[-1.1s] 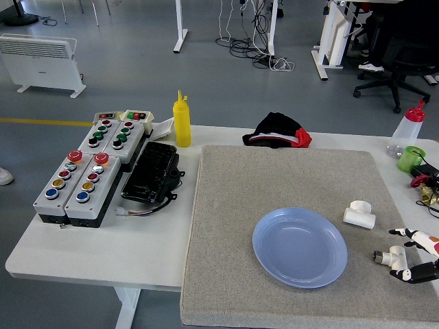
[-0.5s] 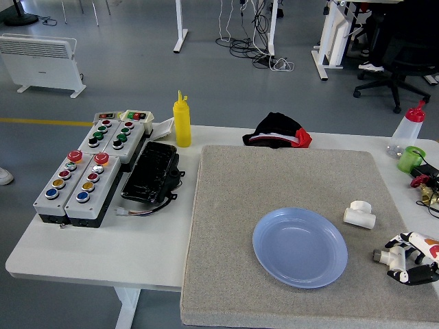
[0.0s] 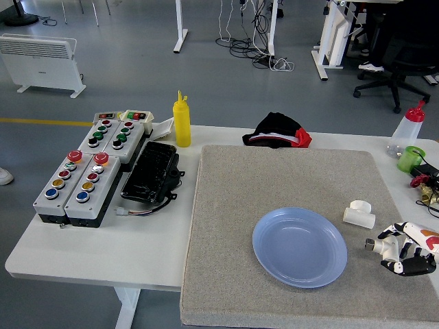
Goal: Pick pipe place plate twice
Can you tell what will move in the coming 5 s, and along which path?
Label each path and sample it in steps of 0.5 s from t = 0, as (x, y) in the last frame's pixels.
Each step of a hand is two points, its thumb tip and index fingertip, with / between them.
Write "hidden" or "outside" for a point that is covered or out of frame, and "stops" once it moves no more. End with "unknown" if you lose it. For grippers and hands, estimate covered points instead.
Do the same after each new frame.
white pipe tee with metal threaded end: (384, 248) (344, 224) (306, 219) (302, 228) stops
plain white pipe tee: (359, 215) hidden hidden (359, 215) (359, 215) (359, 215) (359, 215) (359, 215) (358, 214) (362, 201) (320, 226)
five-fingered robot hand: (381, 263)/(379, 237) (342, 240)/(340, 214) (306, 233)/(301, 205) (314, 229)/(307, 192) (351, 203)/(348, 166) (361, 218)/(357, 183) (354, 226)/(350, 191) (356, 228)/(351, 195) (357, 228)/(353, 199) (361, 216)/(357, 186) (323, 240)/(310, 209)

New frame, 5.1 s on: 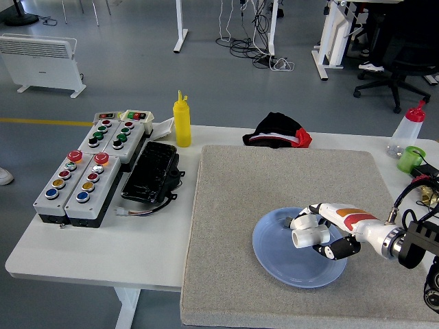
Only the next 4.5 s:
plain white pipe tee: (309, 232) (298, 252) (288, 261) stops
five-fingered robot hand: (313, 247)/(298, 215) (304, 265)/(284, 238) (301, 269)/(281, 219) (315, 178)/(320, 123) outside outside outside outside outside outside

